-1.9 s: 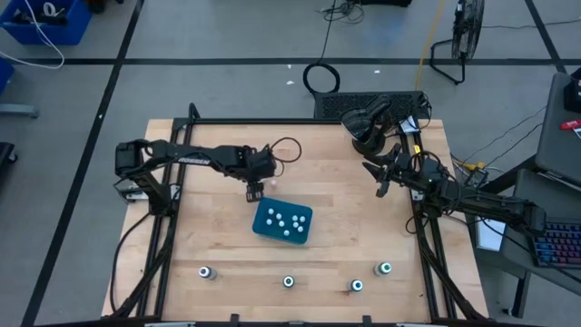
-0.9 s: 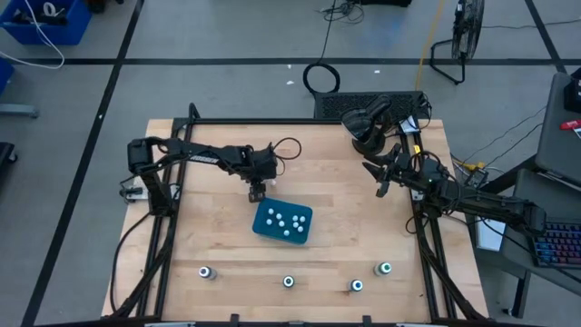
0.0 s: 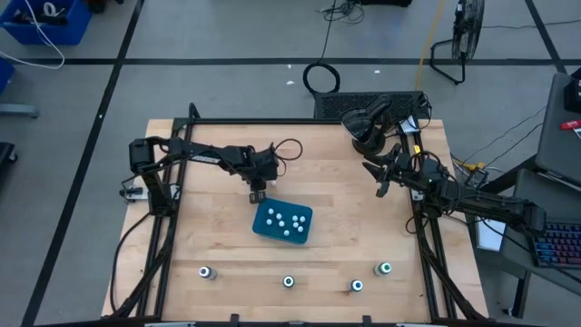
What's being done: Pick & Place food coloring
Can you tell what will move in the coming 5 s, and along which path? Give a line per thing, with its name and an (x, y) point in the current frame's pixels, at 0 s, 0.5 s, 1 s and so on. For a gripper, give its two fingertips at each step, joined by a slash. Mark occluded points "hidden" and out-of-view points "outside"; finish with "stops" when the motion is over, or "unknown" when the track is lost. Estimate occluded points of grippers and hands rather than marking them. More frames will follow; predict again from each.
teal plastic tray: (282, 221) (282, 221) (282, 221) (282, 221) (281, 216) (282, 215) (289, 205) (290, 203) (289, 202) (288, 202) (283, 200)
robot's left gripper: (264, 182)/(264, 186) (260, 177)/(260, 181) (270, 209)/(270, 213) (272, 230)/(271, 235) (275, 229)/(275, 233) (272, 227)/(272, 231) (276, 222)/(275, 226) (280, 203)/(279, 206) (283, 189)/(283, 192) (280, 192)/(279, 195) (279, 197)/(278, 201)

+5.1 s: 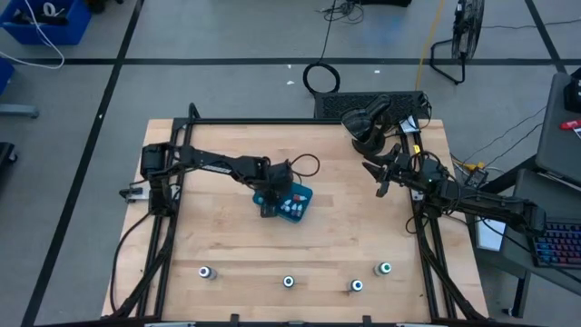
robot's left gripper: (279, 196)/(279, 203) (284, 189)/(284, 205) (291, 189)/(286, 207) (277, 197)/(271, 215) (274, 206)/(266, 225) (271, 218)/(261, 239) (275, 208)/(269, 229) (266, 180)/(268, 200) (252, 145)/(259, 160) (242, 140)/(250, 153) (252, 147)/(258, 161)

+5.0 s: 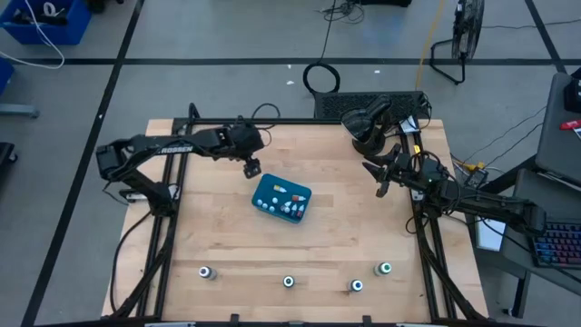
teal plastic tray: (281, 199) (281, 199) (279, 206) (285, 215) (289, 222) stops
robot's left gripper: (252, 147)/(258, 161) (265, 154)/(271, 167) (270, 168)/(274, 181) (274, 184)/(277, 198) (278, 186)/(279, 201) (260, 164)/(264, 178) (259, 167)/(264, 180) (261, 170)/(265, 183) (262, 171)/(266, 184) (262, 174)/(264, 180) (264, 176)/(265, 179)

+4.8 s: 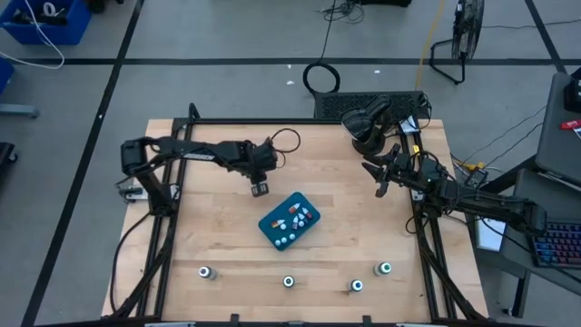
teal plastic tray: (289, 222) (289, 222) (285, 217) (281, 213) stops
small food coloring bottle: (262, 187) hidden hidden hidden (266, 214) stops
robot's left gripper: (262, 174)/(263, 177) (275, 197)/(275, 200) (282, 209)/(282, 213) (281, 212)/(281, 216) (280, 203)/(281, 219) (268, 172)/(270, 193) (219, 159)/(224, 177) (209, 161)/(212, 178) (214, 167)/(218, 183) stops
robot's right gripper: (361, 164)/(363, 160) (361, 164)/(363, 160) (361, 164)/(363, 160) (361, 164)/(363, 160) (361, 164)/(363, 160) (361, 164)/(363, 160) (361, 164)/(363, 160) (361, 164)/(363, 160) (362, 164)/(364, 158) (368, 151)/(372, 146) (364, 169)/(365, 163)

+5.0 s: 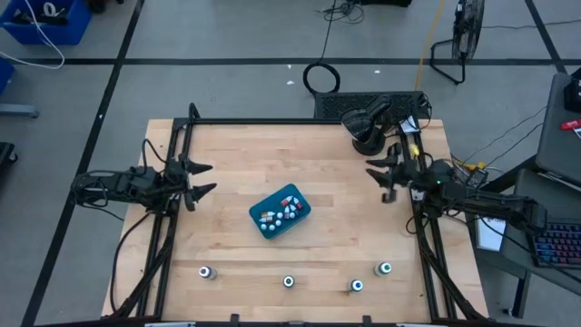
green food coloring bottle: (383, 269) (383, 269) hidden hidden hidden hidden hidden hidden (337, 212) (317, 196) (294, 192)
robot's right gripper: (364, 169)/(365, 163) (363, 178)/(361, 174) (353, 222)/(355, 219) (398, 260)/(404, 256) (384, 277)/(395, 271) (381, 276)/(391, 270) (376, 272)/(386, 267) (374, 268)/(381, 263) (354, 240)/(359, 234) (310, 191)/(313, 184) (294, 199)/(294, 191)

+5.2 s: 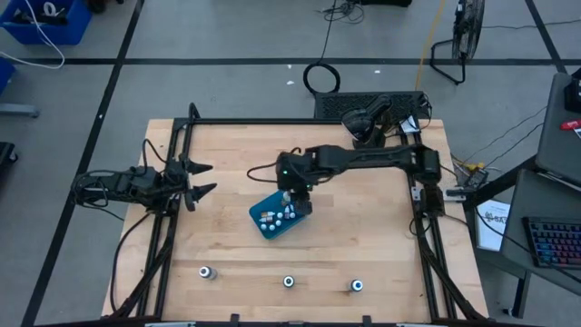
teal plastic tray: (280, 212) (285, 208) (290, 206) stops
small food coloring bottle: (268, 214) (273, 209) (278, 204) stops
green food coloring bottle: (288, 196) (293, 196) (297, 195) hidden hidden hidden (307, 199) stops
robot's right gripper: (291, 197)/(291, 190) (300, 195)/(300, 188) (311, 202)/(311, 195) (306, 202)/(306, 193) (308, 197)/(309, 187) (358, 226)/(365, 217) (359, 282)/(366, 275) (355, 285)/(362, 277) (349, 283)/(355, 276) (334, 292)/(336, 284) (332, 286)/(330, 275)

